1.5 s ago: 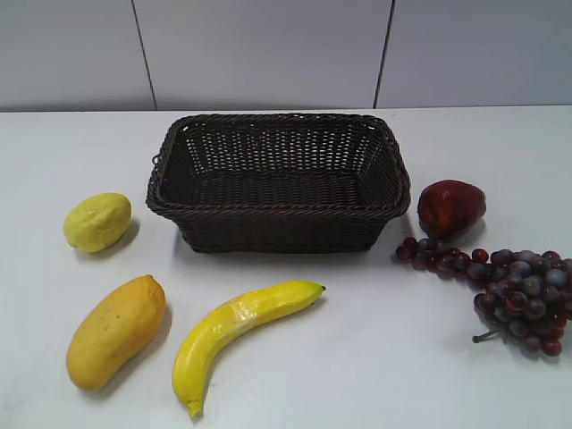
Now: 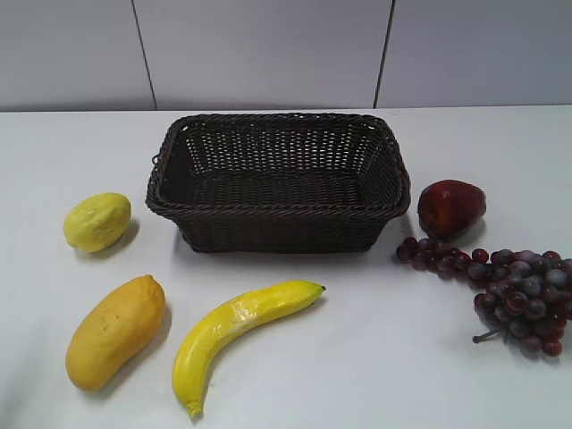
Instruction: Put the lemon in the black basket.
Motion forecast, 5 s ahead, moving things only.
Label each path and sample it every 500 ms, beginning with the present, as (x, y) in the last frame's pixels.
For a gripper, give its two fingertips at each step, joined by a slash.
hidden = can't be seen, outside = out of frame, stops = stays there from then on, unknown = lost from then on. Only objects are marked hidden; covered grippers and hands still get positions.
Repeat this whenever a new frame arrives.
yellow lemon: (97, 222) (97, 222) (97, 222) (97, 222) (92, 200) (106, 118) (230, 98) (265, 173) (260, 185) stops
robot's left gripper: outside outside (43, 157)/(71, 184) (81, 189)/(105, 217) (93, 211)/(113, 233) (84, 82)/(111, 109) (241, 75)/(265, 108) (267, 162)/(290, 192) (180, 104)/(217, 121) (17, 148)/(65, 158) outside

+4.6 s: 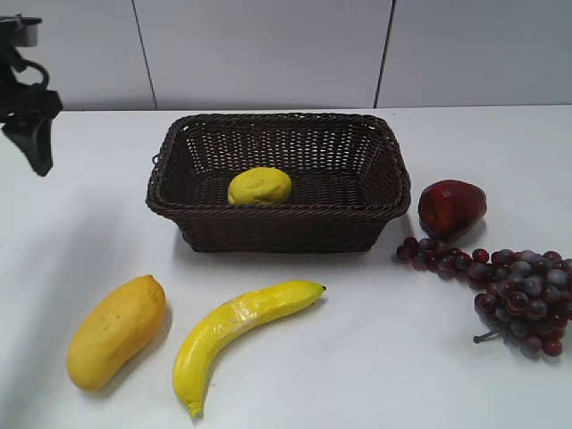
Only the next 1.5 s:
robot's left gripper: (0, 158)/(49, 167) outside outside outside

